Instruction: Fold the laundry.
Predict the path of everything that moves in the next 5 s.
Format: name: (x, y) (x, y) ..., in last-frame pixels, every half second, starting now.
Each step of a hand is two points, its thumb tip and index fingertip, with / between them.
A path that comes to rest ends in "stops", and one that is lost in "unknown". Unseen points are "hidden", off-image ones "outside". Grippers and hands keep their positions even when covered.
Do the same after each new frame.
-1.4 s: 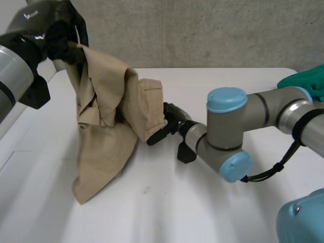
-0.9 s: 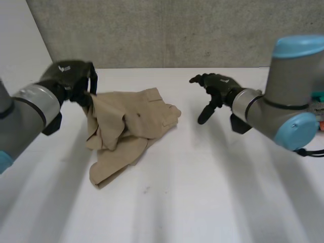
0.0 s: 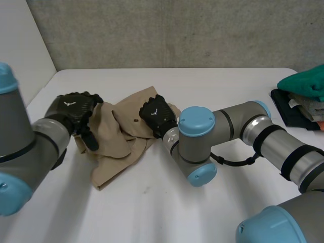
khaki shorts: (124, 133) (153, 93) (174, 101) (173, 132) (170, 137) (166, 134) (161, 129) (154, 132) (148, 133) (152, 128) (152, 123)
left robot hand: (95, 148)/(102, 103) (88, 70)/(92, 48) (108, 44)/(111, 33) (125, 44)/(118, 9) (123, 125)/(129, 96) (131, 164)/(144, 143) (121, 153)/(132, 139) (95, 141)/(104, 116) (89, 161)/(100, 128) (106, 169)/(118, 138) (101, 141)/(111, 119)
right robot hand: (154, 135)/(143, 121) (234, 41)/(229, 35) (256, 33)/(253, 26) (234, 62)/(237, 21) (249, 128)/(230, 90) (243, 150)/(225, 126) (230, 152)/(218, 137) (209, 148)/(200, 131) (192, 135)/(185, 119) (195, 132)/(191, 117) (211, 126)/(204, 112)

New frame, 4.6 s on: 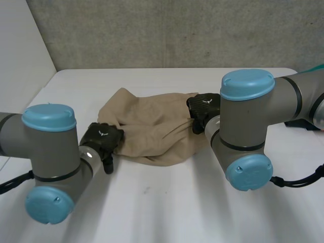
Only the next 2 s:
khaki shorts: (152, 127) (151, 122) (157, 103) (173, 63) (167, 82)
left robot hand: (109, 171)/(121, 140) (99, 133)/(109, 114) (92, 110)/(101, 99) outside (98, 102)/(107, 91)
right robot hand: (196, 132)/(192, 117) (215, 125)/(207, 110) (226, 121)/(217, 106) outside (224, 109)/(217, 96)

